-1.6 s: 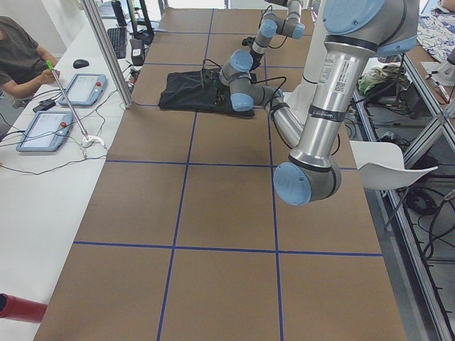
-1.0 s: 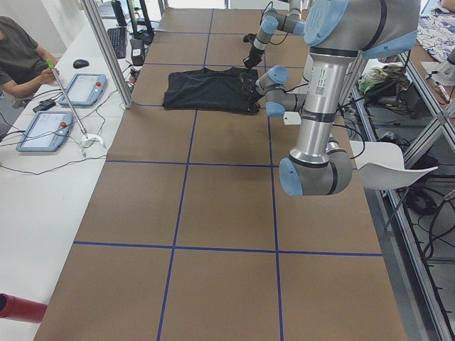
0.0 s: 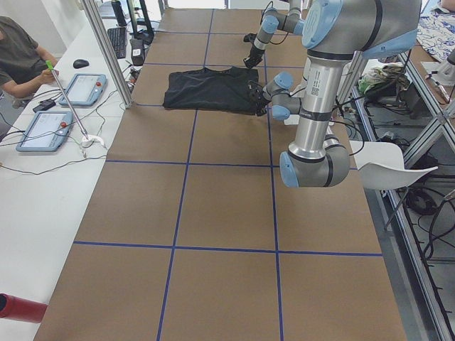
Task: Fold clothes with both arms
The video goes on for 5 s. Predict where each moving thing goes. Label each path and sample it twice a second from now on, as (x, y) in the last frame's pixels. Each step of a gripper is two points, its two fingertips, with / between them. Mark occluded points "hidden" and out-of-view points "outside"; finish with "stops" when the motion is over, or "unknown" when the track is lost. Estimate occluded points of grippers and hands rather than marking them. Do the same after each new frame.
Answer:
black garment: (211, 90) (211, 90) (211, 90) (213, 89) (215, 89) (218, 88) (216, 88) (209, 88) (204, 88) (201, 88) (199, 88)
robot's left gripper: (254, 114)/(251, 101) (255, 113)/(252, 103) (256, 112)/(255, 106) (255, 107)/(255, 107) (255, 105)/(255, 105) (257, 101)/(257, 101) (260, 91)/(260, 91) (238, 81)/(238, 81) (212, 83)/(212, 82) (193, 86)/(193, 86) (177, 92)/(174, 85)
robot's right gripper: (248, 71)/(248, 71) (248, 71)/(248, 71) (248, 71)/(248, 71) (248, 71)/(248, 71) (248, 70)/(249, 70) (252, 68)/(252, 68) (255, 62)/(256, 62) (243, 56)/(244, 56) (220, 57)/(220, 57) (200, 61)/(201, 61) (179, 67)/(185, 64)

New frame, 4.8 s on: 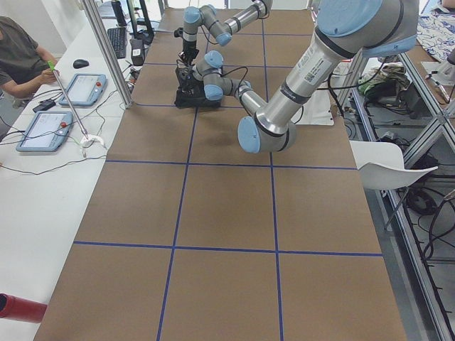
robot's left gripper: (180, 90)/(180, 89) (175, 93)/(171, 79) (180, 96)/(177, 80) (186, 124)/(192, 109) (169, 154)/(182, 140) (157, 187)/(175, 172) (165, 206)/(183, 190) (167, 210)/(184, 193) (169, 211)/(186, 192) (168, 211)/(184, 191) (166, 202)/(182, 184)
robot's right gripper: (188, 66)/(189, 65) (172, 63)/(184, 59) (179, 59)/(190, 55) (192, 40)/(199, 35) (203, 19)/(206, 12) (214, 13)/(214, 8) (216, 8)/(215, 2) (217, 7)/(216, 1) stops

